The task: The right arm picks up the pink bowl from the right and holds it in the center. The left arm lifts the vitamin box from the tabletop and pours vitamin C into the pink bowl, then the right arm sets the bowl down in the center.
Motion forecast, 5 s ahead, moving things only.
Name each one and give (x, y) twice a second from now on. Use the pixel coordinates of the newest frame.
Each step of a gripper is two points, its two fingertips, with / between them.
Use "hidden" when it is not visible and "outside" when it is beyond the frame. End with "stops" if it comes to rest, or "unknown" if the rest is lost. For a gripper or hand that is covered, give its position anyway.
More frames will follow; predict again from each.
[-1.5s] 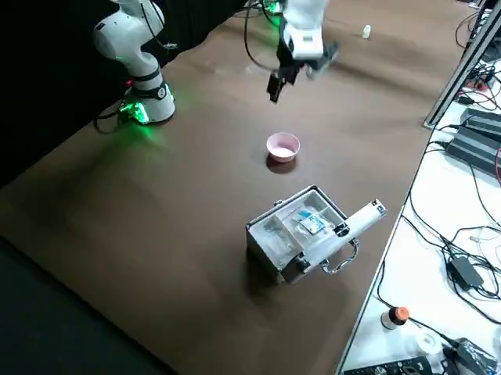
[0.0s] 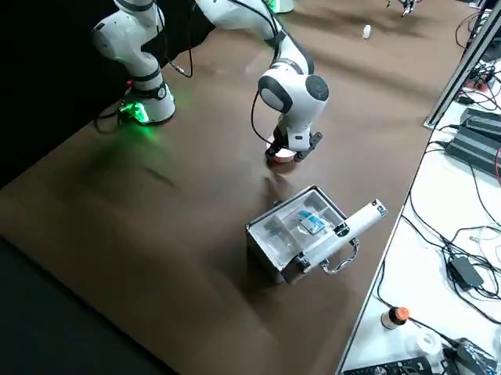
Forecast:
pink bowl: (283, 147) (283, 147) (283, 147) (282, 146) (289, 131) (304, 105) (318, 78) (329, 63) (339, 55) (349, 47) (349, 47)
small white vitamin bottle: (366, 32) (366, 32) (366, 32) (366, 32) (366, 32) (366, 32) (366, 31) (369, 29) (374, 25) (379, 21) (379, 24)
robot's left gripper: (393, 2)/(406, 11) (380, 12)/(394, 20) (369, 19)/(383, 26) (364, 25)/(378, 31) (361, 28)/(375, 33) (362, 30)/(370, 34) (363, 32)/(368, 34) (368, 28)/(373, 30) (373, 27)/(379, 28) (381, 22)/(387, 22) (382, 18)/(389, 17)
robot's right gripper: (269, 157)/(276, 150) (269, 158)/(273, 153) (271, 155)/(273, 152) (272, 153)/(272, 153) (283, 136)/(283, 136) (297, 99)/(297, 99) (304, 77)/(305, 77) (320, 53)/(320, 53) (328, 44)/(328, 44) (336, 41)/(336, 41) (337, 41)/(337, 41)

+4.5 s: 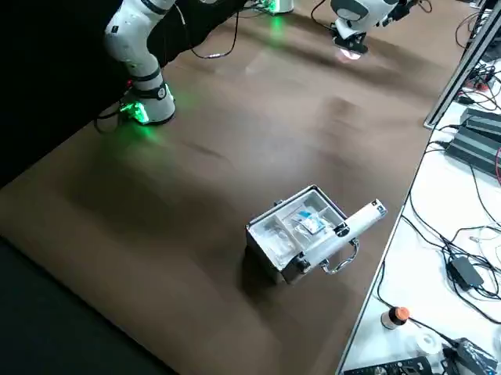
small white vitamin bottle: (379, 21) (379, 24) (378, 26) (379, 30) (380, 35) (377, 31) (374, 29) (370, 31) stops
robot's left gripper: (381, 21)/(387, 21) (382, 18)/(388, 18) (378, 24)/(384, 23) (381, 32)/(387, 29) (382, 35)/(386, 33) (381, 36)/(384, 33) (383, 33)/(385, 31) (378, 34)/(379, 33) stops

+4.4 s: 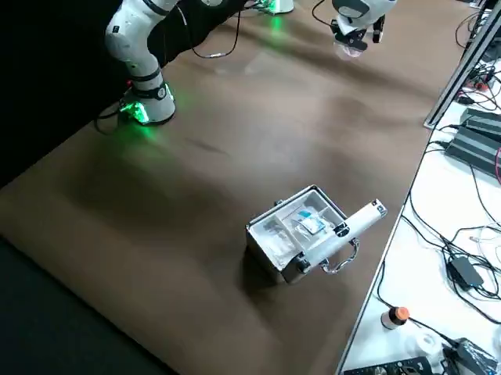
pink bowl: (349, 47) (349, 47) (350, 46) (350, 46) (350, 46) (350, 46) (351, 46) (351, 45) (352, 45) (353, 47) (357, 54)
small white vitamin bottle: (369, 33) (370, 33) (370, 33) (370, 33) (371, 32) (372, 31) (373, 32) (378, 26) (382, 20) (386, 16) (389, 16)
robot's left gripper: (380, 38)/(380, 37) (381, 37)/(379, 36) (376, 37)/(373, 36) (375, 35)/(372, 35) (376, 32)/(372, 31) (374, 33)/(370, 31) (376, 35)/(374, 34) (368, 34)/(371, 32) (371, 26)/(378, 26) (387, 12)/(395, 13) (397, 3)/(405, 6)

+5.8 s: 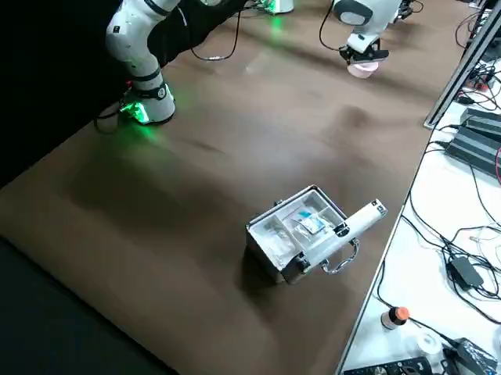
pink bowl: (362, 66) (354, 72) (346, 79) (341, 82) stops
small white vitamin bottle: (393, 17) (387, 24) (381, 32) stops
robot's left gripper: (392, 15)/(398, 17) (380, 27)/(386, 29) (377, 31)/(384, 32) (372, 35)/(382, 38) (378, 29)/(395, 32) (397, 6)/(415, 7) outside outside outside outside outside
robot's right gripper: (349, 62)/(349, 62) (344, 74)/(344, 73) (337, 82)/(338, 82) (333, 87)/(333, 87) (330, 89)/(332, 87) (326, 82)/(337, 72) (335, 66)/(350, 55) (335, 59)/(350, 47) (318, 63)/(334, 46) (307, 58)/(325, 42) (291, 42)/(312, 25)

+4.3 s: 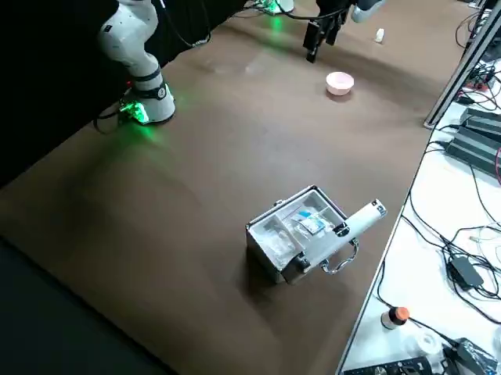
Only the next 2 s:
robot's right gripper: (311, 60)/(329, 44) (295, 48)/(316, 31) (287, 34)/(308, 16) (280, 29)/(302, 11) (282, 27)/(303, 8)

